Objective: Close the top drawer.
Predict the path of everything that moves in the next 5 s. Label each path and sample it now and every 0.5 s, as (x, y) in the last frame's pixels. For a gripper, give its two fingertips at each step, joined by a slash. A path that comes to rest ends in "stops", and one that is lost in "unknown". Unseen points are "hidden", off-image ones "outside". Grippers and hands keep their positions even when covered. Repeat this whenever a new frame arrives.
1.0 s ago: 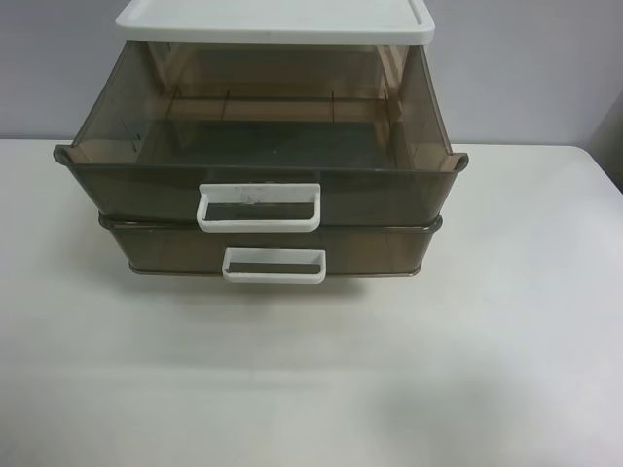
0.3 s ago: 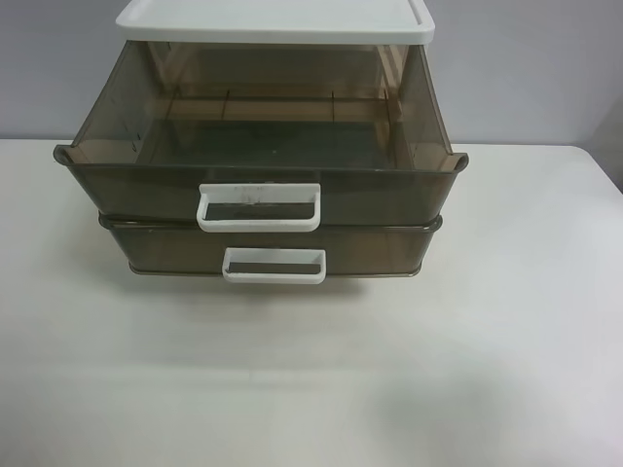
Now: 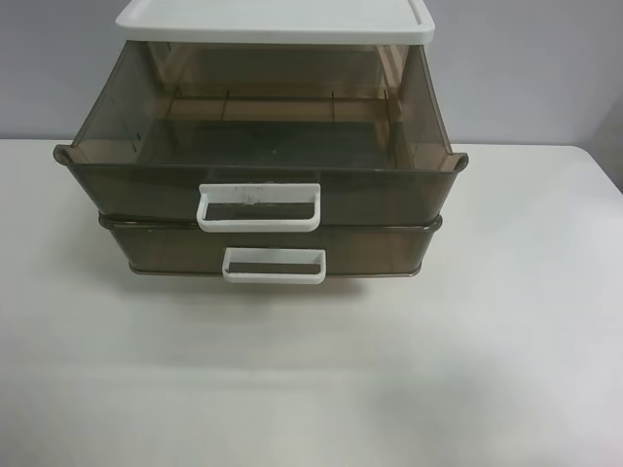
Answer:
smoky translucent drawer with white handle: (265, 136) (265, 136) (265, 136) (265, 136) (268, 128) (270, 111) (269, 97) (273, 87) (277, 78) stops
black robot gripper: outside (577, 171)/(583, 179) (313, 272)/(323, 269) (215, 430)/(220, 419) (217, 363)/(222, 354) (204, 274)/(210, 266) (199, 220)/(206, 212) (220, 191)/(227, 183) (242, 162)/(248, 154) (376, 148)/(384, 148) (451, 142)/(459, 146)

